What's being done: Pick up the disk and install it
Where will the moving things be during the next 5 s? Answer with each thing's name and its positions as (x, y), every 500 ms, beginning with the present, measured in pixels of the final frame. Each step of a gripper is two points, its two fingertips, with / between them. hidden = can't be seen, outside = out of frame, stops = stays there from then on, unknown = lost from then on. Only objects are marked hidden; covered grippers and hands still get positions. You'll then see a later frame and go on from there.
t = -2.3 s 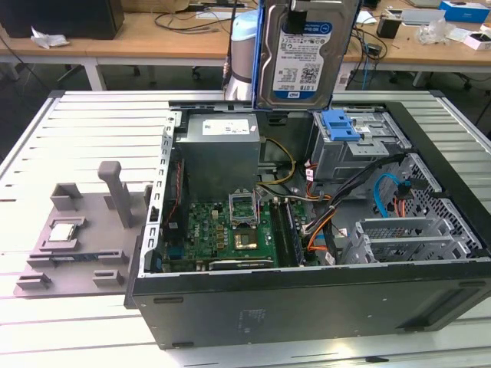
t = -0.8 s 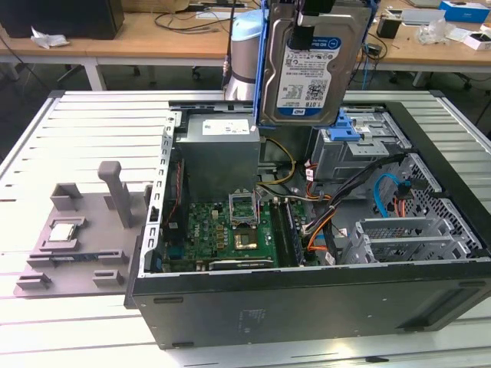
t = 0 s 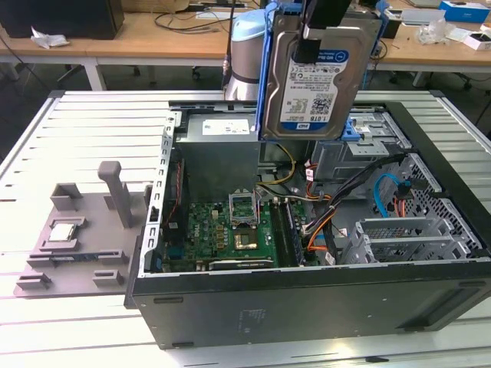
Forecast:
hard disk in blue caddy: (318, 74) (320, 78) (323, 83) (328, 93) (335, 111) (340, 119) (343, 126) (347, 134) (354, 145) (355, 147) (357, 149)
gripper: (306, 50)/(311, 63) (308, 56)/(314, 69) (310, 61)/(316, 75) (313, 66)/(319, 81) (322, 89)/(329, 106) (325, 95)/(332, 113) (328, 102)/(336, 121) (331, 110)/(340, 131) (336, 121)/(345, 143) (338, 127)/(348, 150) (338, 126)/(347, 149)

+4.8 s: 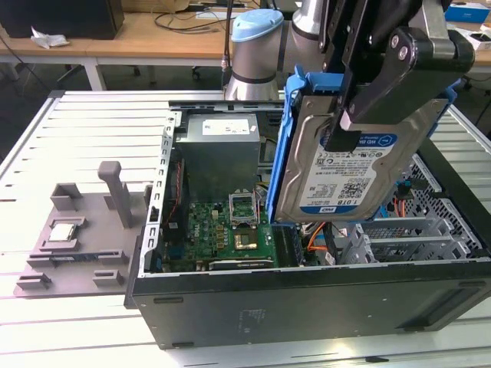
hard disk in blue caddy: (355, 149) (361, 149) (388, 149) (406, 150) (416, 151) (424, 153) (432, 155) (437, 157) (440, 159) (444, 161) (447, 162)
gripper: (338, 126)/(347, 149) (342, 127)/(352, 150) (367, 127)/(378, 149) (388, 127)/(401, 149) (398, 128)/(412, 151) (406, 130)/(420, 153) (413, 132)/(427, 154) (419, 137)/(434, 159) (425, 144)/(439, 166) (430, 146)/(444, 168) (432, 142)/(446, 162)

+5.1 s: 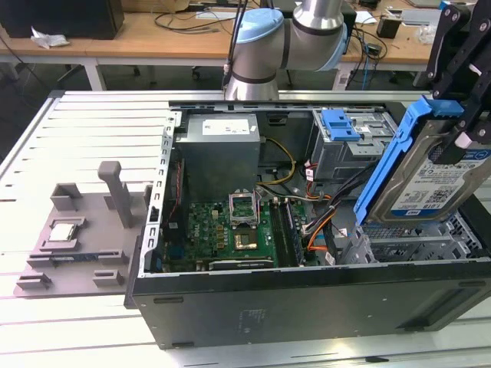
hard disk in blue caddy: (448, 163) (449, 168) (450, 174) (451, 176) (451, 178) (450, 178) (448, 179) (446, 182) (442, 188) (437, 195) (432, 202)
gripper: (433, 141)/(447, 161) (434, 145)/(447, 165) (437, 152)/(450, 171) (439, 157)/(452, 177) (439, 157)/(452, 177) (439, 157)/(452, 177) (436, 159)/(449, 178) (435, 160)/(447, 179) (432, 166)/(444, 185) (427, 173)/(439, 192) (422, 180)/(433, 198)

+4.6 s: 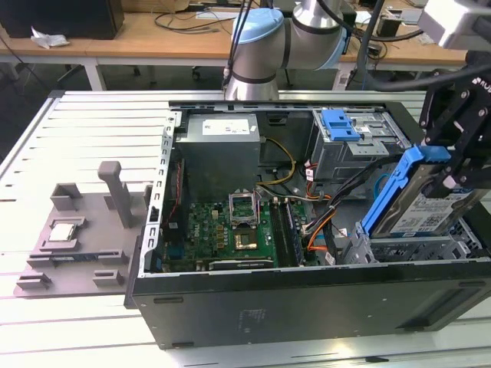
hard disk in blue caddy: (436, 197) (431, 203) (426, 209) (421, 214) (412, 225) (401, 237) (394, 244) stops
gripper: (426, 174)/(437, 193) (421, 181)/(432, 200) (417, 188)/(427, 207) (412, 194)/(422, 213) (412, 195)/(422, 214) (411, 194)/(423, 215) (411, 193)/(423, 216) (416, 204)/(417, 205) (416, 204)/(417, 205) (416, 204)/(416, 205) (413, 198)/(420, 211)

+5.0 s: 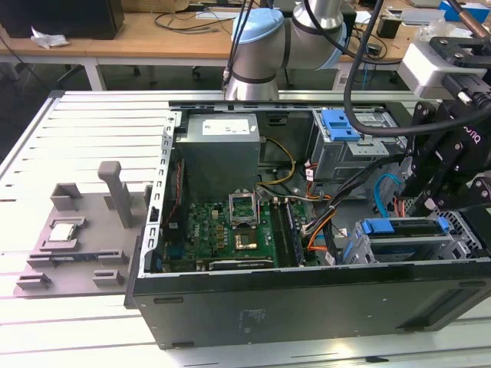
gripper: (413, 198)/(420, 211) (416, 192)/(428, 215) (430, 190)/(443, 211) (441, 186)/(454, 207) (447, 183)/(461, 204) (456, 180)/(470, 200) (458, 178)/(472, 198) (454, 172)/(467, 191) (451, 168)/(464, 186) (437, 168)/(450, 186) (425, 169)/(436, 187)

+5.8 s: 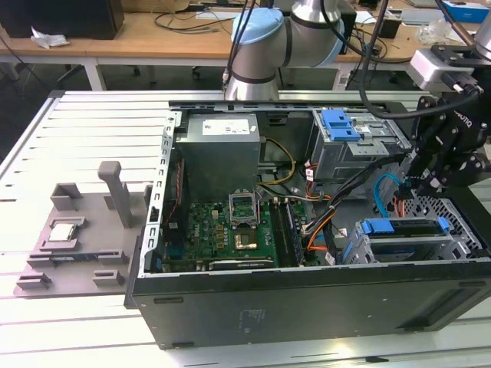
black power connector with coloured wires: (417, 185) (415, 186) (414, 187) (414, 187) (417, 195) (421, 203) (424, 210) (424, 211) (423, 213) stops
gripper: (416, 175)/(427, 193) (416, 177)/(426, 192) (419, 182)/(422, 186) (419, 182)/(422, 186) (419, 185)/(421, 189) (429, 204)/(431, 208) (429, 208)/(432, 213) (428, 212)/(431, 216) (426, 214)/(429, 219) stops

